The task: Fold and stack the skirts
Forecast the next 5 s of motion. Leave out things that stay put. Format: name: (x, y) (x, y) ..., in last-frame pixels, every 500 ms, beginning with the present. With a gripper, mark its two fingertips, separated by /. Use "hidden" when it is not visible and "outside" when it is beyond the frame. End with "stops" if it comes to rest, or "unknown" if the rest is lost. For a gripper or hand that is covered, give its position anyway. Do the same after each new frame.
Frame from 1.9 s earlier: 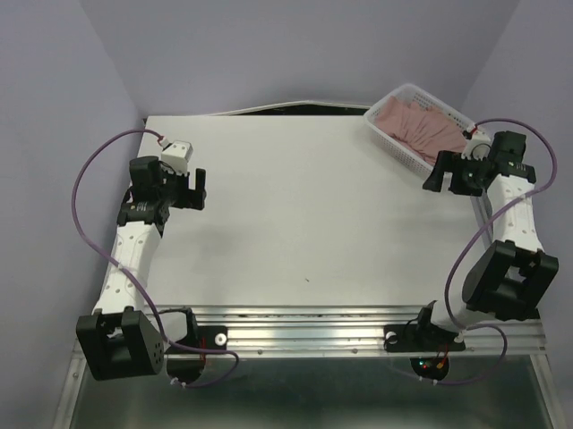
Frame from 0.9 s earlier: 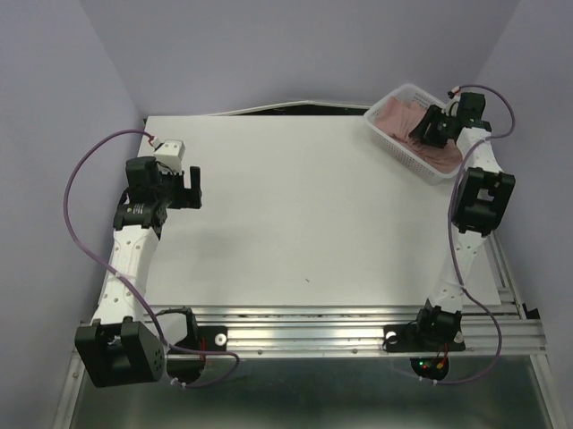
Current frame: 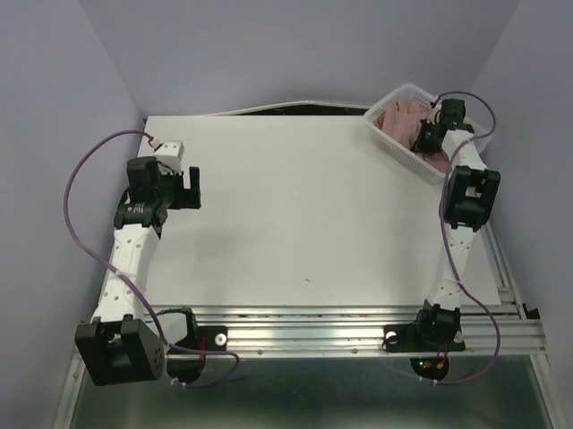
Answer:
pink ruffled skirt: (419, 134) (423, 131) (425, 97) (350, 168) (311, 239) (303, 253) (303, 253) (303, 252) (303, 242) (307, 233) (309, 228)
robot's left gripper: (168, 191)/(199, 193) (168, 192)/(198, 194) (171, 179)/(202, 184) (185, 168)/(212, 187) (229, 187)/(245, 210) (254, 234)/(260, 250) (254, 228)/(261, 249) (257, 233)/(263, 250) (255, 223)/(255, 223) (263, 232)/(263, 232) (265, 224)/(265, 224)
robot's right gripper: (416, 150)/(416, 150) (426, 110)/(426, 110) (440, 52)/(440, 52) (330, 144)/(330, 144) (305, 191)/(320, 189) (319, 224)/(325, 217) (307, 265)/(317, 255) (310, 255)/(310, 255) (338, 216)/(338, 216) (328, 211)/(340, 195) (333, 235)/(345, 213)

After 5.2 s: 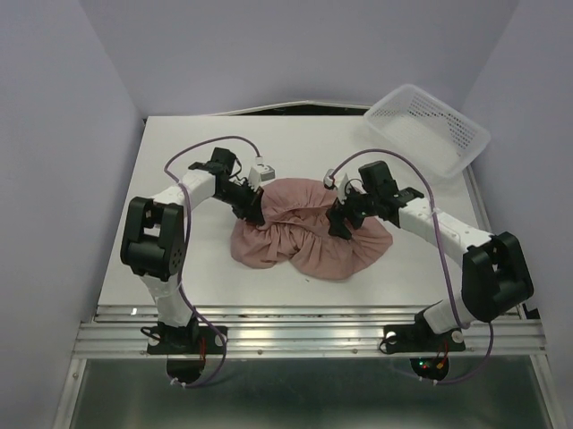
pink ruffled skirt: (309, 228) (308, 226) (305, 224) (303, 223) (303, 223) (303, 222) (304, 207) (308, 198) (305, 196) (299, 174) (315, 217)
robot's left gripper: (265, 223)/(265, 223) (255, 201)/(260, 210) (268, 202)/(273, 223) (277, 206)/(281, 224) (280, 210)/(283, 221) (280, 216)/(282, 224) (274, 199)/(274, 199) (271, 157)/(271, 157) (256, 141)/(256, 141) (265, 156)/(265, 156) (281, 206)/(281, 206)
robot's right gripper: (328, 232)/(338, 213) (331, 215)/(331, 215) (329, 202)/(329, 202) (329, 198)/(329, 198) (330, 198)/(330, 198) (330, 198)/(330, 198) (335, 190)/(335, 190) (345, 145)/(345, 145) (347, 127)/(347, 127) (345, 118)/(345, 118) (341, 164)/(341, 164)

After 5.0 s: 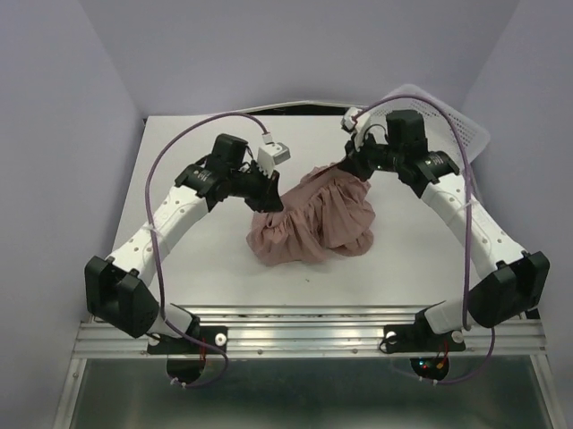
pink ruffled skirt: (315, 217) (321, 248) (321, 248) (321, 248) (321, 246) (321, 246) (321, 246) (321, 245) (318, 215) (312, 141) (310, 211)
robot's left gripper: (281, 206)/(281, 206) (255, 209)/(263, 219) (268, 249)/(270, 260) (260, 230)/(264, 239) (245, 209)/(251, 222) (277, 226)/(278, 244) (281, 230)/(281, 244) (284, 234)/(285, 245) (279, 220)/(279, 220) (254, 125)/(254, 125) (250, 167)/(250, 167)
robot's right gripper: (341, 165)/(341, 165) (353, 234)/(353, 234) (352, 232)/(352, 232) (355, 233)/(355, 233) (355, 231)/(355, 231) (355, 231)/(355, 231) (356, 231)/(356, 231) (356, 230)/(356, 230) (358, 224)/(358, 224) (366, 107)/(366, 107) (364, 144)/(364, 144)

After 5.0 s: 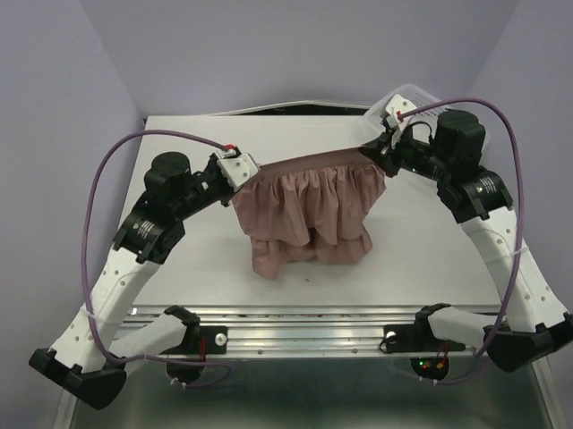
pink ruffled skirt: (310, 211) (310, 266) (306, 274) (304, 269) (303, 242) (305, 239) (297, 255) (288, 254) (283, 251) stops
robot's left gripper: (250, 167)/(250, 167) (247, 243)/(247, 243) (248, 247)/(248, 247) (264, 217)/(264, 217) (266, 186)/(267, 186) (239, 158)/(253, 162) (249, 230)/(257, 232) (276, 194)/(282, 195) (257, 164)/(268, 172) (250, 170)/(262, 185) (249, 200)/(257, 214)
robot's right gripper: (365, 144)/(365, 144) (374, 224)/(374, 224) (369, 240)/(369, 240) (344, 218)/(344, 218) (339, 193)/(339, 193) (351, 208)/(351, 208) (343, 246)/(343, 246) (335, 255)/(346, 258) (334, 185)/(351, 181) (332, 198)/(343, 194) (332, 206)/(336, 204)

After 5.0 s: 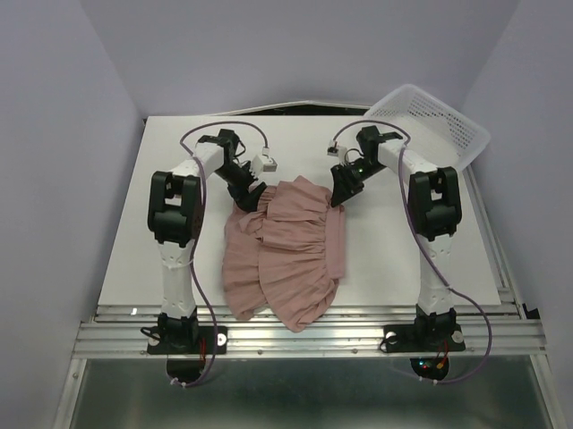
pink ruffled skirt: (284, 252) (281, 240) (285, 220) (284, 241) (284, 241) (284, 245) (282, 250) (279, 234) (279, 233) (280, 233) (284, 233)
robot's left gripper: (249, 200)/(257, 214) (255, 184)/(255, 184) (240, 185)/(240, 185) (225, 238)/(229, 261) (219, 212)/(226, 237) (234, 211)/(240, 228) (249, 235)/(250, 237) (253, 192)/(260, 203) (258, 188)/(267, 208) (312, 255)/(305, 287) (311, 263)/(306, 281)
robot's right gripper: (332, 206)/(336, 204) (332, 196)/(332, 196) (337, 184)/(337, 184) (339, 237)/(340, 232) (342, 225)/(346, 204) (316, 204)/(320, 194) (324, 251)/(327, 245) (332, 216)/(342, 212) (330, 212)/(340, 211) (295, 200)/(303, 195) (275, 216)/(281, 211)

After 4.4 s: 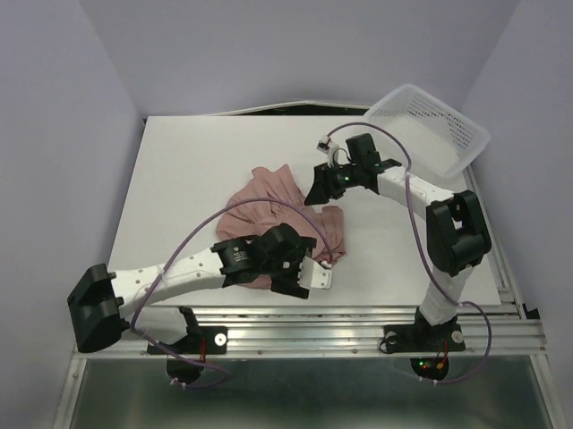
pink ruffled skirt: (279, 233) (283, 233) (287, 233) (291, 244) (289, 242) (287, 241) (285, 238) (286, 234) (288, 226) (286, 219) (289, 220)
robot's left gripper: (302, 248)/(297, 280) (314, 262)/(307, 288) (297, 271)/(296, 272) (290, 277)/(289, 278) (286, 271)/(286, 272) (283, 215)/(283, 216) (281, 212)/(281, 213) (280, 212)/(280, 213) (274, 199)/(282, 203) (254, 172)/(276, 179) (274, 191)/(295, 198)
robot's right gripper: (304, 203)/(312, 199) (278, 207)/(285, 202) (285, 224)/(290, 220) (287, 197)/(298, 191) (287, 206)/(291, 204) (289, 218)/(291, 217) (290, 219)/(291, 218) (306, 200)/(313, 196) (304, 181)/(313, 175) (295, 238)/(303, 237) (312, 190)/(323, 185)

